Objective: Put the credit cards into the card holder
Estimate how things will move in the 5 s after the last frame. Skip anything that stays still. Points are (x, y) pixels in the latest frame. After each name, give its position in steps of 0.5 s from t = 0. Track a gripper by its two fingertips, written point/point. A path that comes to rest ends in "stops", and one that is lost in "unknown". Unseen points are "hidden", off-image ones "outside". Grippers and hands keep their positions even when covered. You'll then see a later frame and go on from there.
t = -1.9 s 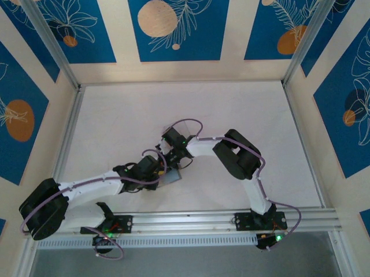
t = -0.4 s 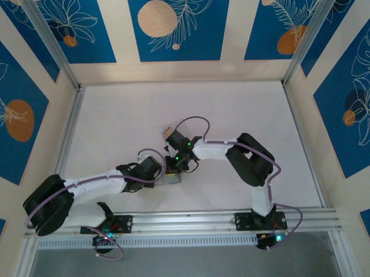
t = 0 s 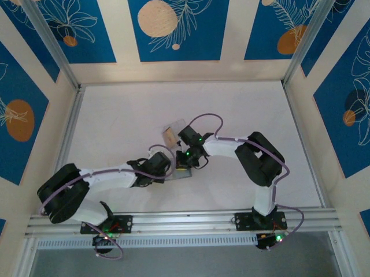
robot's right gripper: (178, 168)/(178, 168) (181, 151)/(183, 151) (172, 131)/(174, 131) (173, 133)/(176, 133) (171, 134)/(174, 134) (169, 132)/(172, 132) stops

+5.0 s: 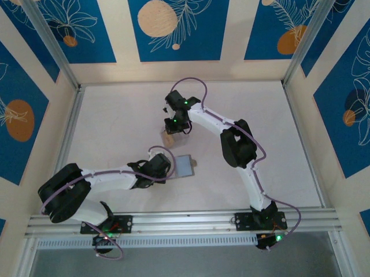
clear plastic card stand: (175, 135) (175, 135) (176, 135) (177, 135) (177, 136) (183, 134) (184, 133) (186, 133) (186, 133) stops
gold credit card: (168, 138) (168, 138) (169, 138) (170, 138) (171, 137) (175, 136) (177, 136) (178, 136) (180, 136) (182, 136) (183, 136)
robot's left gripper: (159, 173)/(161, 173) (159, 173)/(161, 173) (158, 172)/(161, 173) (150, 148)/(152, 147) (163, 140)/(165, 139) (170, 143)/(171, 142) stops
robot's right gripper: (169, 133)/(171, 132) (169, 133)/(170, 133) (168, 135)/(169, 134) (173, 131)/(174, 131) (179, 131)/(179, 131) (180, 130)/(183, 130) (177, 132)/(181, 131) (175, 132)/(177, 132) (178, 131)/(180, 131) (180, 130)/(184, 129) (180, 127)/(187, 125)

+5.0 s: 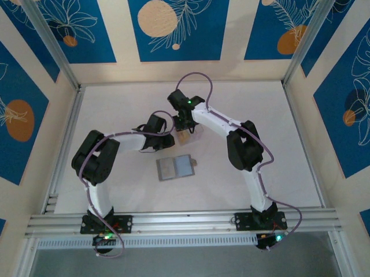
robot's left gripper: (171, 143)/(173, 142) (168, 128)/(173, 127) (171, 126)/(176, 124) (172, 128)/(177, 126) (172, 128)/(177, 126) (172, 129)/(177, 127) stops
robot's right gripper: (180, 127)/(187, 125) (182, 129)/(188, 127) (184, 131)/(190, 129) (185, 131)/(190, 130) (187, 130)/(190, 129) (187, 131)/(189, 130) (181, 133)/(183, 132) stops

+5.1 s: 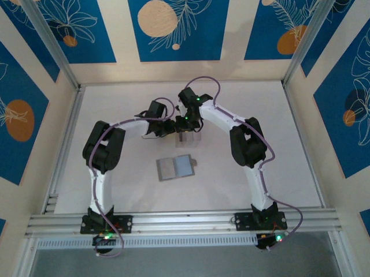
black credit card: (181, 134) (181, 134) (183, 134) (184, 134) (183, 134) (182, 134) (182, 134) (182, 134) (185, 133) (190, 126) (186, 140)
robot's left gripper: (172, 131)/(176, 129) (172, 131)/(176, 129) (172, 131)/(176, 130) (172, 132)/(176, 130) (172, 132)/(176, 130) (172, 132)/(176, 130) (172, 132)/(176, 130) (172, 132)/(176, 130) (171, 132)/(175, 130) (165, 132)/(170, 130) (167, 159)/(172, 159)
robot's right gripper: (178, 132)/(182, 131) (180, 132)/(183, 131) (183, 131)/(186, 131) (182, 132)/(186, 131) (181, 132)/(186, 132) (180, 132)/(186, 132) (182, 133)/(186, 133) (184, 133)/(186, 133) (185, 132)/(185, 132) (192, 124)/(192, 124) (190, 141)/(190, 141)

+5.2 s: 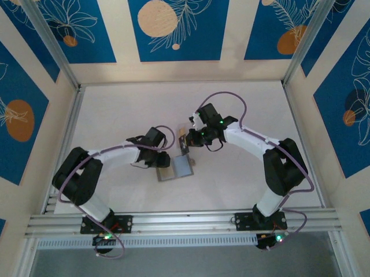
black credit card: (184, 145) (172, 157) (172, 160) (172, 162) (171, 165) (171, 168) (169, 168) (170, 168) (171, 168) (170, 169) (167, 170)
robot's left gripper: (163, 164)/(167, 164) (161, 165)/(165, 165) (161, 165)/(165, 165) (161, 165)/(165, 165) (161, 165)/(165, 165) (161, 165)/(166, 165) (154, 166)/(157, 166) stops
robot's right gripper: (187, 144)/(187, 144) (176, 155)/(176, 155) (176, 156)/(176, 157) (175, 161)/(175, 161) (176, 165)/(176, 165) (174, 167)/(175, 167) (173, 168)/(173, 168) (174, 168)/(174, 168) (176, 168)/(176, 168) (175, 168)/(176, 168) (170, 169)/(171, 169)

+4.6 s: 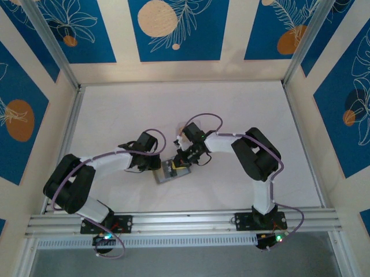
black credit card: (169, 169) (166, 170) (166, 171) (165, 171) (164, 172) (163, 172) stops
robot's left gripper: (156, 165)/(158, 165) (156, 166)/(158, 165) (156, 166)/(159, 165) (153, 167)/(154, 167) (153, 170)/(154, 170) (153, 170)/(154, 170) (154, 170)/(155, 170) (154, 170)/(155, 170) (153, 170)/(156, 170) (152, 166)/(158, 166) (157, 175)/(163, 176)
robot's right gripper: (174, 168)/(175, 168) (170, 170)/(170, 170) (169, 170)/(173, 170) (175, 167)/(175, 167) (171, 169)/(172, 169) (169, 172)/(169, 172) (179, 161)/(180, 160) (175, 166)/(176, 165) (165, 167)/(166, 167) (163, 168)/(164, 168) (160, 164)/(161, 164)

